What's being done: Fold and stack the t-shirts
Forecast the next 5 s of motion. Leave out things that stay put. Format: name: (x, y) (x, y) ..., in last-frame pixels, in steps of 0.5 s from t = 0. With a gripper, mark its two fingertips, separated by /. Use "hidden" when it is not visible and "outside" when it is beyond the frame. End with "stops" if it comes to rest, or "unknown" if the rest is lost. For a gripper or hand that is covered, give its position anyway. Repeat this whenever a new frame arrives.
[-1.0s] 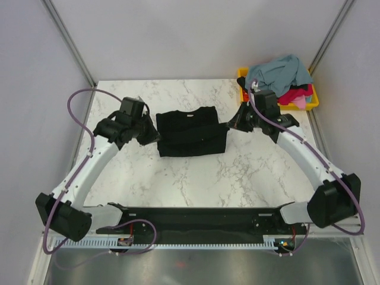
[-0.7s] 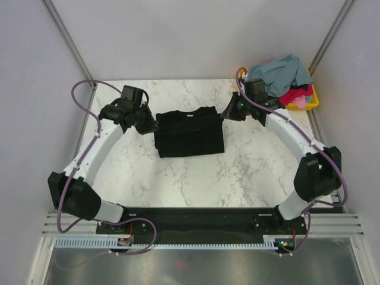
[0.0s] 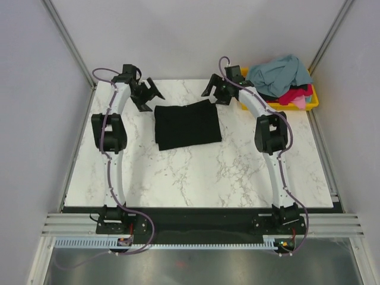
black t-shirt: (188, 125) (188, 125) (188, 125) (189, 125) (192, 124) (195, 124) (198, 123) (202, 124) (186, 120) (138, 105) (135, 104)
robot's left gripper: (153, 110)/(164, 99) (148, 119)/(160, 109) (149, 125)/(161, 116) (151, 125)/(163, 117) (152, 125)/(164, 118) (154, 126)/(166, 119) (166, 115)/(180, 110) (180, 116)/(180, 116) (164, 112)/(164, 112) (92, 100)/(106, 90) (133, 95)/(147, 86)
robot's right gripper: (203, 96)/(216, 102) (211, 103)/(225, 109) (203, 108)/(213, 111) (208, 104)/(208, 104) (215, 101)/(215, 101) (224, 112)/(224, 112) (217, 108)/(228, 112) (229, 109)/(246, 114) (231, 125)/(247, 129) (223, 129)/(239, 133) (218, 131)/(234, 134)

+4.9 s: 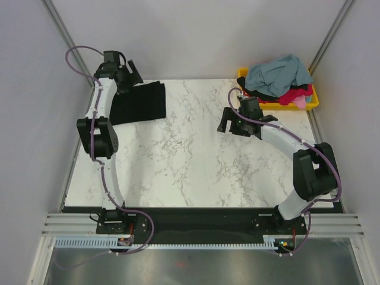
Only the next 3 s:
black t-shirt: (135, 104) (135, 104) (125, 103) (124, 100) (123, 97) stops
robot's left gripper: (128, 90)/(142, 82) (136, 108)/(147, 99) (120, 107)/(131, 98) (121, 104)/(130, 93) (123, 101)/(132, 89) (110, 86)/(121, 72) (128, 131)/(143, 123)
robot's right gripper: (218, 130)/(234, 133) (220, 136)/(236, 139) (220, 136)/(236, 139) (219, 138)/(235, 141) (219, 138)/(235, 140) (215, 131)/(231, 133) (216, 139)/(231, 137)

